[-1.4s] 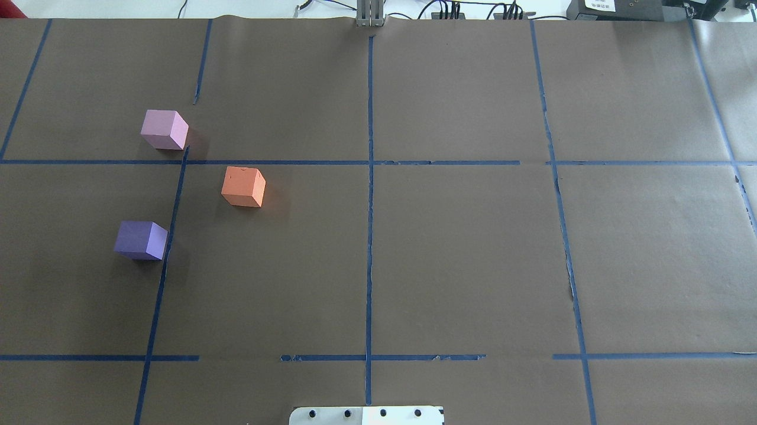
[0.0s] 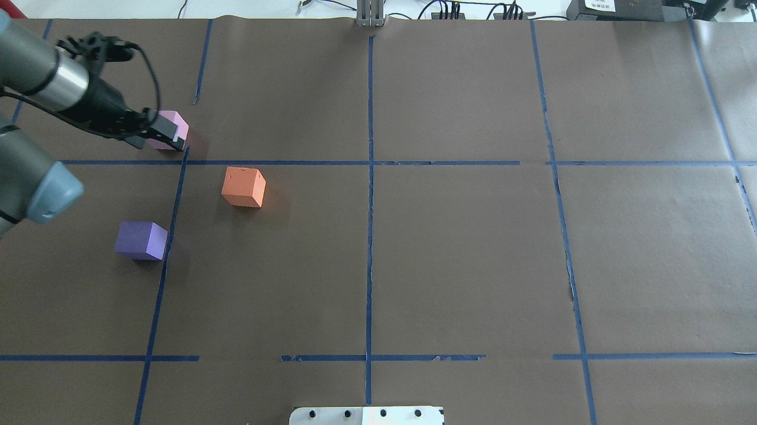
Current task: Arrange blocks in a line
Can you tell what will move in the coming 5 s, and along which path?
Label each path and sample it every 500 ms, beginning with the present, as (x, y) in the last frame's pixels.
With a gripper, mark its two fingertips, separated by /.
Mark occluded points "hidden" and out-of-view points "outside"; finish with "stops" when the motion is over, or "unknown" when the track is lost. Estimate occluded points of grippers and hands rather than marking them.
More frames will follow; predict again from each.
orange block: (244, 187) (244, 187) (244, 187) (240, 184) (224, 175) (208, 166) (169, 160) (141, 165) (144, 168) (150, 173) (150, 174)
robot's left gripper: (136, 143)/(173, 146) (201, 158)/(243, 156) (210, 163)/(253, 162) (223, 185)/(265, 185) (227, 197)/(266, 198) (227, 187)/(255, 189) (163, 167)/(190, 172) (129, 174)/(157, 178) (132, 177)/(159, 180) (135, 178)/(163, 181) (124, 168)/(166, 172)

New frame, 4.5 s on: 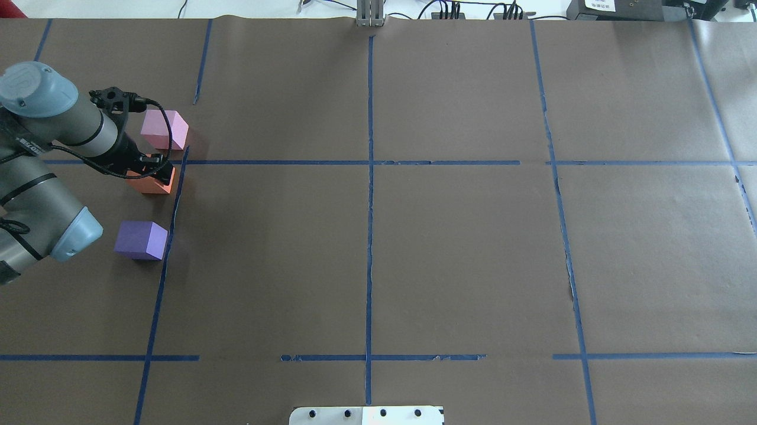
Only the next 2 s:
robot's left gripper: (135, 179)/(164, 181) (122, 166)/(164, 169) (11, 94)/(60, 104) outside outside

